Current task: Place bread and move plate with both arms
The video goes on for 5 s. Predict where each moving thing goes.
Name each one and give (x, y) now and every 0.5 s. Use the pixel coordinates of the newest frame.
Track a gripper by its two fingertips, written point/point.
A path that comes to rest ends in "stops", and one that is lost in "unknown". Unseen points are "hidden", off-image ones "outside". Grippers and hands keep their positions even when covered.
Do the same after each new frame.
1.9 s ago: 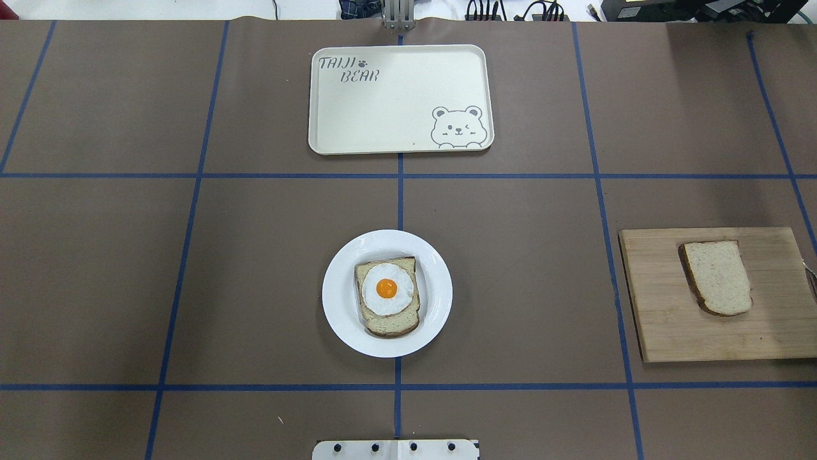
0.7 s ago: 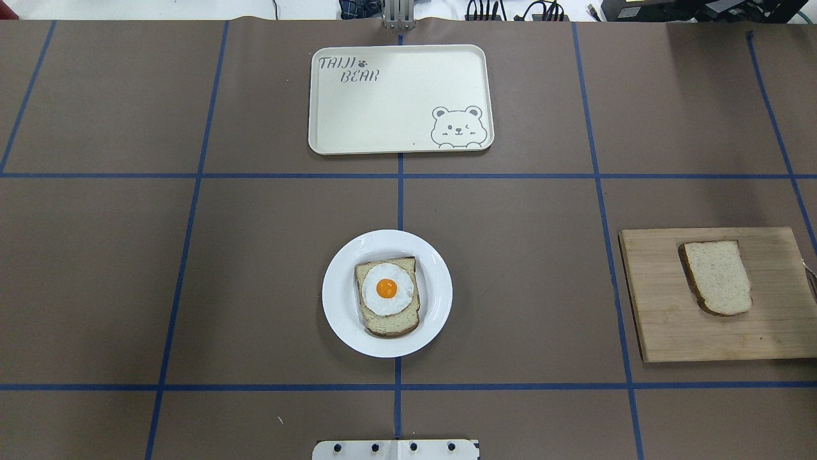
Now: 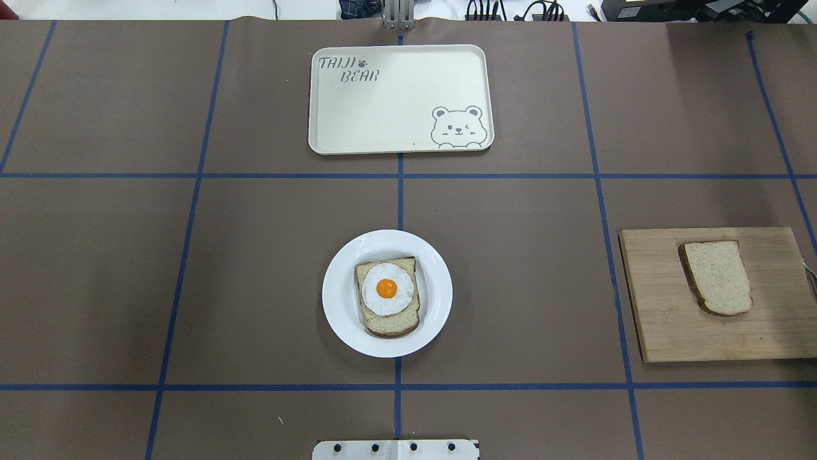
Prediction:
plain bread slice: (716, 277) (716, 277) (716, 277) (716, 277) (716, 277) (716, 277) (713, 278) (706, 278) (711, 271) (712, 259) (674, 221)
robot's right gripper: outside outside (785, 219)/outside (739, 260)/(776, 261) (738, 275)/(756, 275) (734, 280)/(751, 279) (729, 281)/(742, 280) (731, 280)/(733, 280) (732, 278)/(734, 278) (747, 260)/(748, 260) (707, 218)/(708, 218)

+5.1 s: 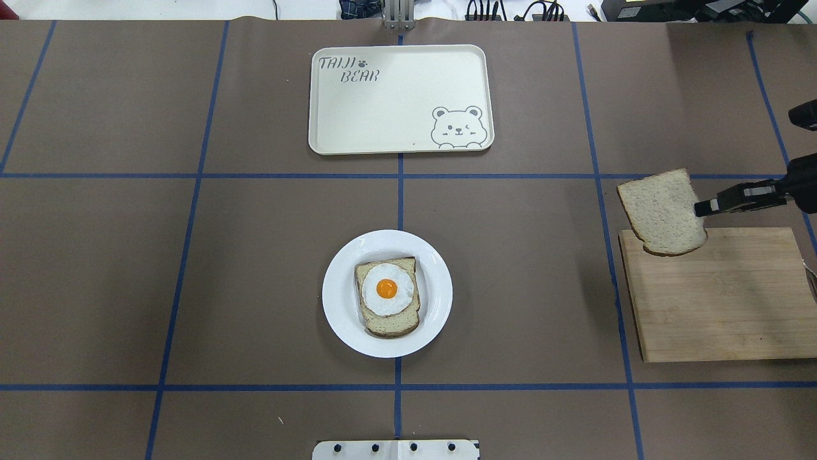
plain bread slice: (663, 212) (556, 203) (450, 233) (393, 277) (381, 291) stops
robot's left gripper: outside outside outside outside outside outside outside outside outside (73, 145)/(109, 148) (180, 194)/(216, 189)
robot's right gripper: (693, 211)/(694, 211) (594, 199)/(595, 199) (474, 229)/(476, 229) (413, 289)/(414, 288) (405, 294)/(407, 293) (409, 289)/(411, 289) (411, 255)/(439, 252) (484, 178)/(524, 182) (615, 146)/(659, 144) (788, 161)/outside outside

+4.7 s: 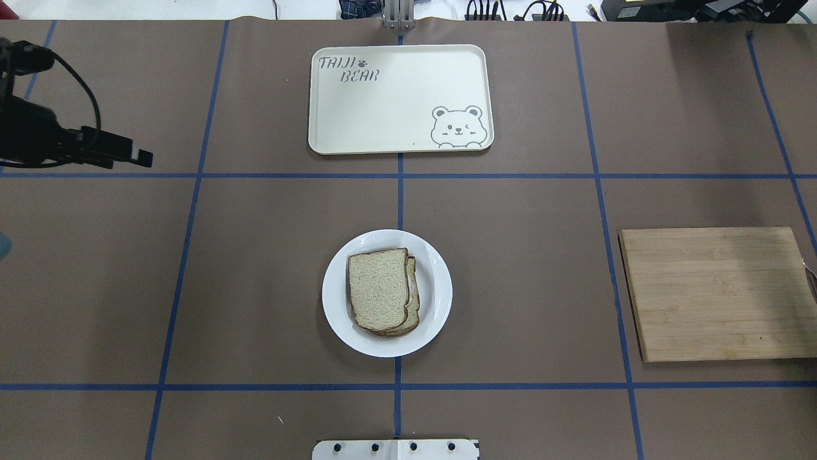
plain bread slice: (378, 290) (378, 290) (378, 290) (378, 290) (378, 290) (382, 290) (394, 301) (408, 299) (422, 295) (430, 264) (430, 197)
white round plate: (387, 293) (387, 293) (387, 293) (387, 293) (387, 293) (392, 293) (401, 294) (402, 287) (402, 280) (402, 252) (401, 195)
bread slice with fried egg: (388, 296) (388, 296) (388, 296) (388, 296) (388, 296) (392, 296) (401, 296) (404, 290) (405, 284) (406, 255) (404, 197)
robot's left gripper: (112, 162)/(149, 161) (213, 211)/(250, 207) (259, 249)/(295, 247) (305, 291)/(328, 290) (313, 302)/(329, 302) (326, 310)/(339, 310) (347, 317)/(355, 316) (348, 318)/(350, 318) (353, 313)/(355, 312) (364, 290)/(365, 288) (371, 238)/(372, 236)

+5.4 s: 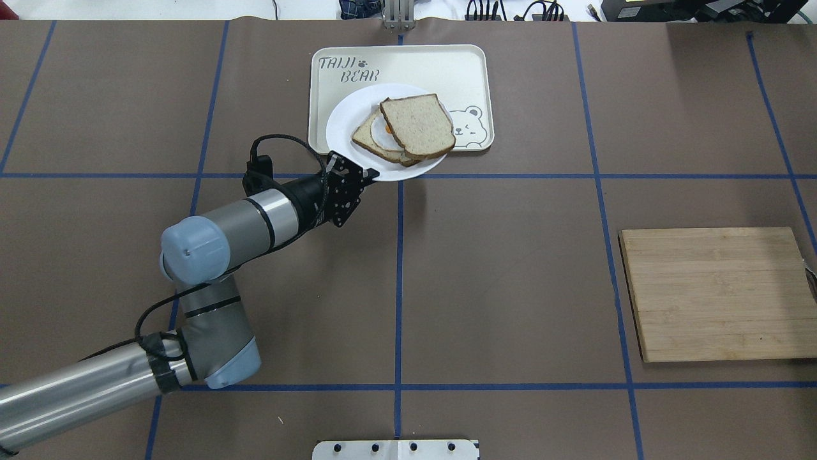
plain bread slice: (417, 125) (400, 76) (411, 72) stops
white round plate: (389, 132) (374, 84) (387, 78) (389, 84) (390, 90) stops
bread slice with fried egg: (393, 133) (379, 85) (391, 80) (392, 84) stops
robot's left gripper: (375, 175)/(375, 173) (372, 119)/(372, 117) (388, 117)/(389, 115) (391, 139)/(398, 109) (378, 168)/(392, 124) (335, 193)/(372, 168) (269, 188)/(316, 201) (144, 137)/(191, 168) outside outside outside

